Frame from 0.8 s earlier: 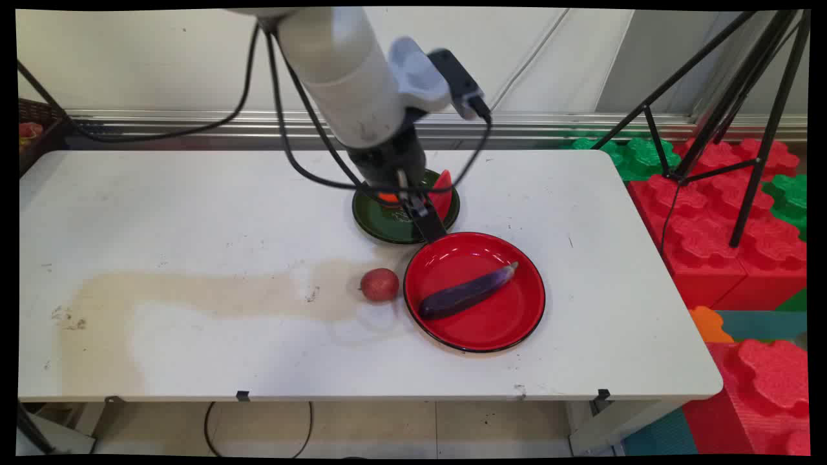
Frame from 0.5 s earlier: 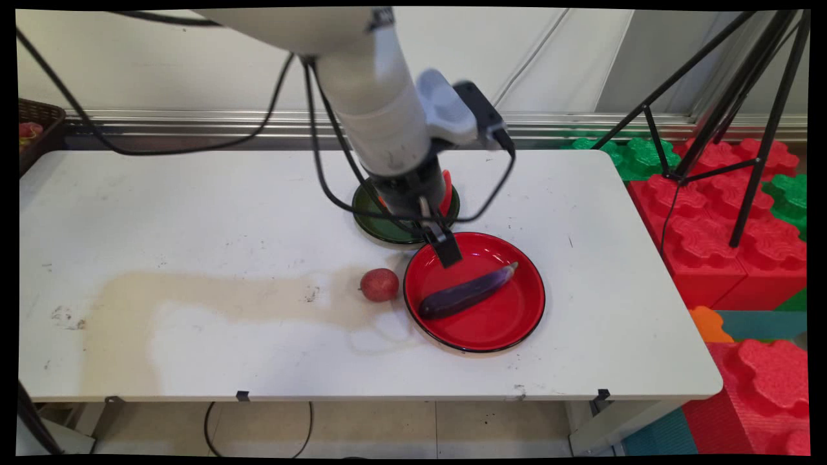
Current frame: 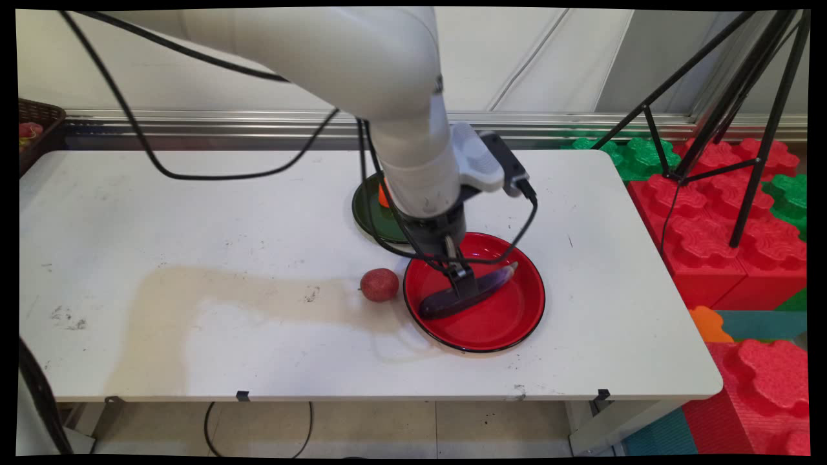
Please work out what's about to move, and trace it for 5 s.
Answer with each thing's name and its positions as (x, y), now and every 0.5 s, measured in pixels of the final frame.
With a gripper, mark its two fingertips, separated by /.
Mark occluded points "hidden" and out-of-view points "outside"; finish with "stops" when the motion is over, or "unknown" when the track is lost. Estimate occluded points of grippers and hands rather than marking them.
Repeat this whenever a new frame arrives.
purple eggplant: (467, 293) (467, 293) (467, 293) (468, 294) (471, 282) (468, 250) (445, 207) (392, 176) (343, 172) (305, 183) (279, 203)
black robot gripper: (469, 294)/(450, 251) (477, 313)/(458, 266) (482, 320)/(465, 274) (485, 315)/(471, 282) (486, 296)/(474, 274) (481, 264)/(469, 243) (455, 219)/(443, 199) (400, 186)/(388, 167) (350, 181)/(339, 162) (314, 193)/(303, 174) (288, 214)/(279, 194)

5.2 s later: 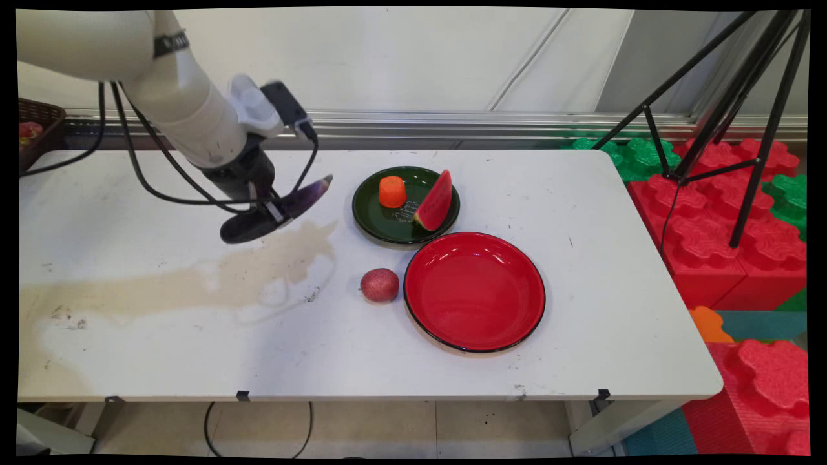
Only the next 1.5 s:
purple eggplant: (273, 214) (281, 230) (290, 242) (298, 254)
black robot gripper: (282, 225)/(273, 205) (290, 239)/(281, 220) (299, 252)/(290, 232) (308, 264)/(299, 245)

